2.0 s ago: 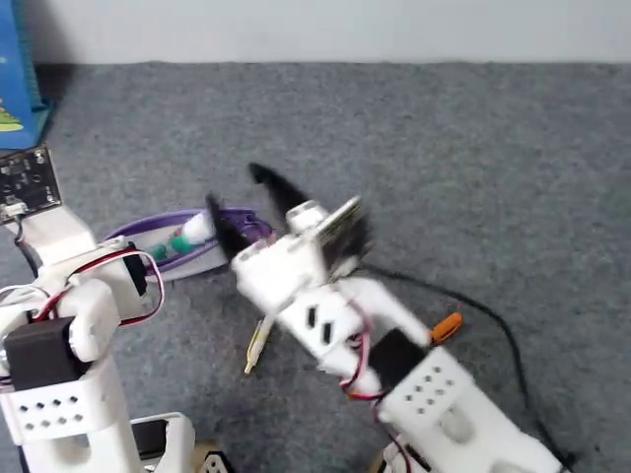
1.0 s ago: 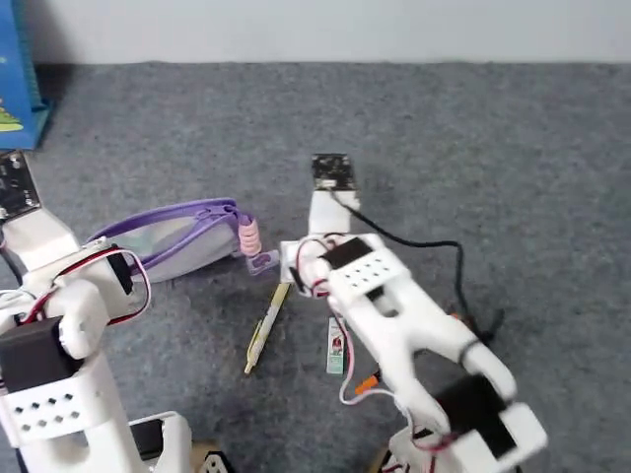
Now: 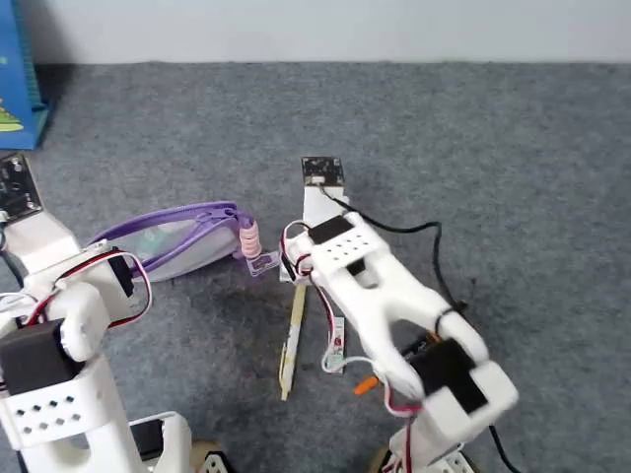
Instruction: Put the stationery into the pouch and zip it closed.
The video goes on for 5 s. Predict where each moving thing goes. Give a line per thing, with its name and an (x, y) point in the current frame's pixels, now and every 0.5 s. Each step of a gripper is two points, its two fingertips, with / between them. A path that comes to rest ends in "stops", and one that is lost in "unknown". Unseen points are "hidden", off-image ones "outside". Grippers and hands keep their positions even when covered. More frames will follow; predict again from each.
yellow pen: (293, 337) (289, 285) (250, 229) (204, 172) (184, 202) hidden hidden hidden hidden hidden hidden
right gripper: (297, 277)/(309, 276) (293, 224)/(307, 220) (257, 172)/(273, 165) (213, 119)/(232, 110) (192, 162)/(216, 148) (246, 212)/(299, 185) (341, 296)/(403, 291) (395, 326)/(454, 331) (400, 327)/(456, 335) (403, 325)/(455, 335) (407, 324)/(453, 334)

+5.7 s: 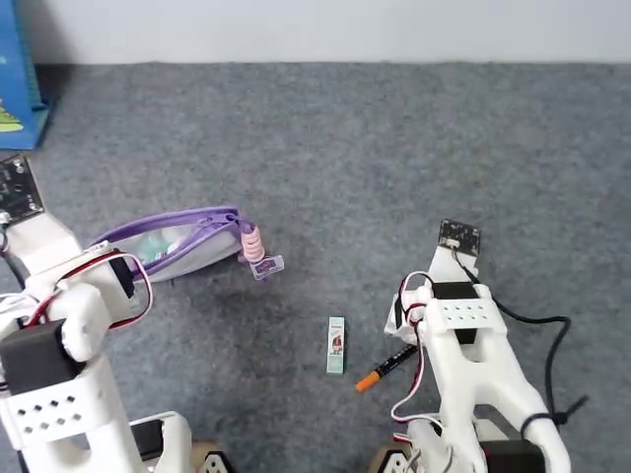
orange and black marker: (409, 351) (412, 346) (395, 318) (349, 257) (264, 202) (205, 176) (189, 210) hidden hidden hidden hidden
right gripper: (411, 322)/(451, 333) (417, 315)/(439, 321) (397, 289)/(413, 290) (341, 232)/(362, 228) (253, 180)/(279, 172) (195, 158)/(223, 150) (183, 186)/(232, 180) (254, 208)/(313, 189) (309, 264)/(367, 253) (331, 314)/(379, 311) (322, 335)/(349, 332)

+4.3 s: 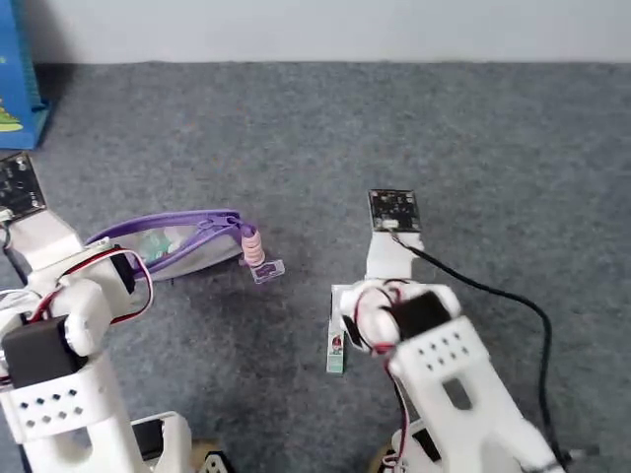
small mint green box: (336, 345) (336, 345) (336, 348) (336, 321) (313, 266) (254, 244) (196, 223) hidden hidden hidden hidden
right gripper: (337, 304)/(392, 301) (322, 330)/(358, 326) (324, 335)/(346, 333) (322, 307)/(343, 302) (294, 256)/(316, 245) (235, 235)/(256, 222) (176, 214)/(196, 198) (155, 209)/(182, 188) (159, 215)/(198, 186) (197, 228)/(243, 198) (246, 245)/(293, 221)

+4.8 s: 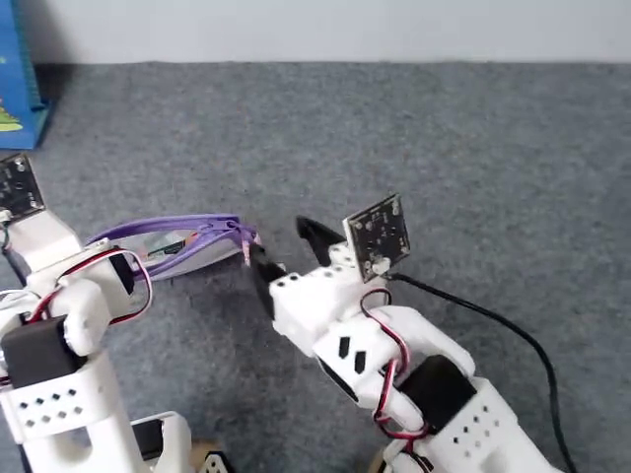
purple mesh zipper pouch: (166, 248) (166, 248) (166, 247) (195, 245) (228, 243) (271, 248) (315, 253) (350, 258) (351, 259) (350, 261) (344, 268)
yellow pen: hidden hidden hidden hidden (228, 246) (262, 248) (296, 250) (324, 253) (324, 254) (323, 256) (314, 262)
orange and black marker: (168, 250) (168, 250) (168, 249) (198, 242) (230, 238) (267, 244) (303, 251) (332, 257) (333, 258) (332, 259) (323, 265)
green and white glue stick: (166, 243) (166, 243) (166, 242) (190, 236) (218, 232) (257, 232) (296, 233) (328, 234) (328, 236) (328, 237) (324, 243)
left gripper: (92, 253)/(102, 253) (92, 253)/(102, 253) (92, 253)/(102, 253) (87, 226)/(141, 227) (94, 210)/(181, 215) (148, 237)/(224, 262) (203, 264)/(267, 309) (249, 284)/(304, 346) (259, 278)/(317, 338) (269, 268)/(327, 322) (292, 281)/(329, 333)
right gripper: (250, 242)/(298, 217) (240, 249)/(286, 228) (235, 244)/(253, 236) (265, 275)/(285, 266) (293, 300)/(313, 291) (308, 303)/(328, 294) (324, 305)/(343, 297) (336, 307)/(355, 300) (335, 307)/(355, 300) (332, 310)/(352, 302) (318, 323)/(337, 315)

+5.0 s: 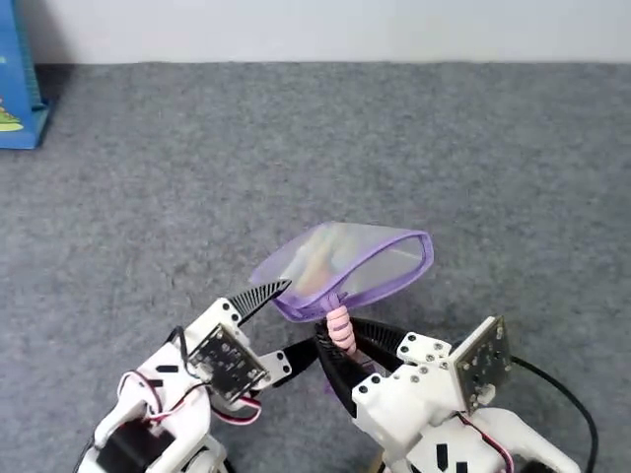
purple mesh zipper pouch: (344, 268) (342, 266) (338, 262) (327, 271) (330, 272) (332, 274) (340, 279) (329, 281) (318, 259) (289, 239) (284, 269)
yellow pen: (314, 262) (313, 260) (310, 268) (305, 276) (306, 277) (308, 279) (315, 279) (308, 280) hidden hidden (281, 276)
orange and black marker: (323, 265) (321, 263) (318, 269) (312, 279) (314, 280) (316, 282) (324, 284) (315, 285) hidden hidden hidden
small mint green box: (341, 252) (339, 251) (335, 253) hidden hidden (332, 267) (337, 273) (328, 273) hidden hidden hidden
green and white glue stick: (324, 243) (323, 242) (317, 249) (311, 261) (314, 262) (317, 262) (321, 263) (314, 265) hidden hidden (286, 264)
white and cream pen: (301, 257) (300, 256) (297, 264) (294, 275) (295, 276) (296, 277) (299, 281) (291, 285) hidden hidden hidden
left gripper: (292, 281)/(329, 333) (298, 281)/(322, 313) (307, 293)/(319, 309) (295, 305)/(306, 317) (297, 306)/(307, 320) (298, 308)/(307, 322) (265, 291)/(323, 339) (246, 292)/(312, 341) (196, 261)/(276, 291) (157, 243)/(241, 254) (139, 245)/(227, 252)
right gripper: (318, 323)/(337, 315) (318, 323)/(337, 315) (324, 313)/(343, 305) (380, 238)/(399, 237) (409, 220)/(428, 220) (438, 201)/(457, 203) (438, 236)/(456, 236) (396, 260)/(415, 256) (390, 273)/(447, 260) (415, 294)/(475, 282) (439, 318)/(501, 305)

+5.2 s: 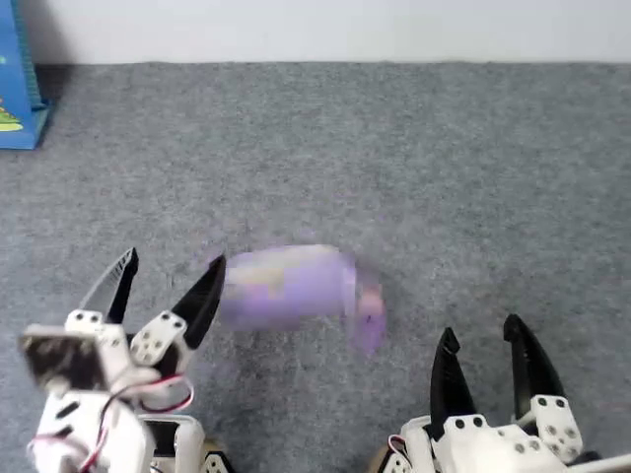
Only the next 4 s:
purple mesh zipper pouch: (284, 286) (290, 370) stops
yellow pen: (281, 276) (309, 360) stops
green and white glue stick: (286, 264) (310, 315) stops
left gripper: (134, 247)/(224, 254) (123, 271)/(205, 277) (151, 269)/(167, 271) (160, 286)/(171, 288) (171, 305)/(182, 306) (164, 319)/(175, 320) (159, 322)/(169, 323) (155, 323)/(166, 324) (152, 323)/(163, 324)
right gripper: (449, 328)/(512, 314) (429, 315)/(478, 307) (403, 298)/(412, 295) (408, 298)/(417, 295) (418, 321)/(428, 318) (425, 339)/(435, 336) stops

